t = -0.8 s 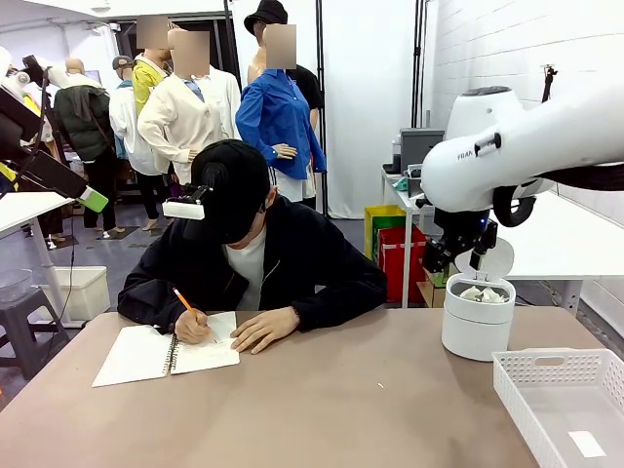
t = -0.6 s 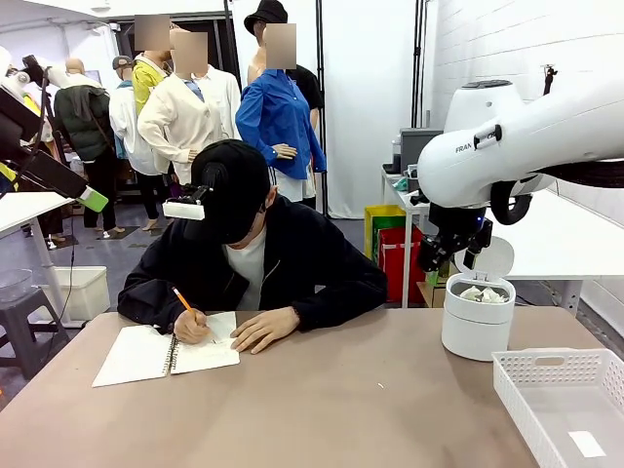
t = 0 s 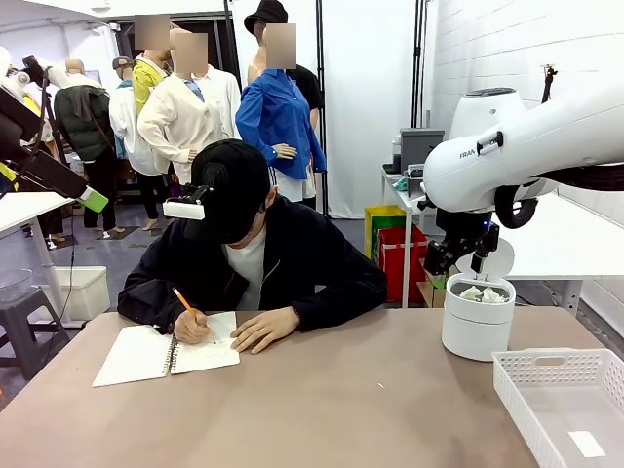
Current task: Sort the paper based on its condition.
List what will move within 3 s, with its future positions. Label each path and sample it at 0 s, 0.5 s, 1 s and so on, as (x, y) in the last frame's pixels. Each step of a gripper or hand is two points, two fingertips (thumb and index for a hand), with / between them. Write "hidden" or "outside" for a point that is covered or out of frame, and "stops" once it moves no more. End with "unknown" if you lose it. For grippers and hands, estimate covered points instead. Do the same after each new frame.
orange pencil: (194, 314) (191, 313) (161, 306) (185, 311) (198, 310) (199, 306) (205, 309)
hand on the left: (204, 323)/(209, 332) (200, 319)/(207, 329) (164, 314)/(156, 316) (189, 315)/(192, 323) (204, 312)/(214, 323) (206, 311)/(216, 321) (213, 316)/(219, 326)
robot's right gripper: (474, 273)/(439, 287) (471, 265)/(434, 277) (456, 224)/(414, 225) (427, 186)/(386, 181) (382, 161)/(345, 158) (355, 157)/(321, 158) (353, 157)/(320, 158)

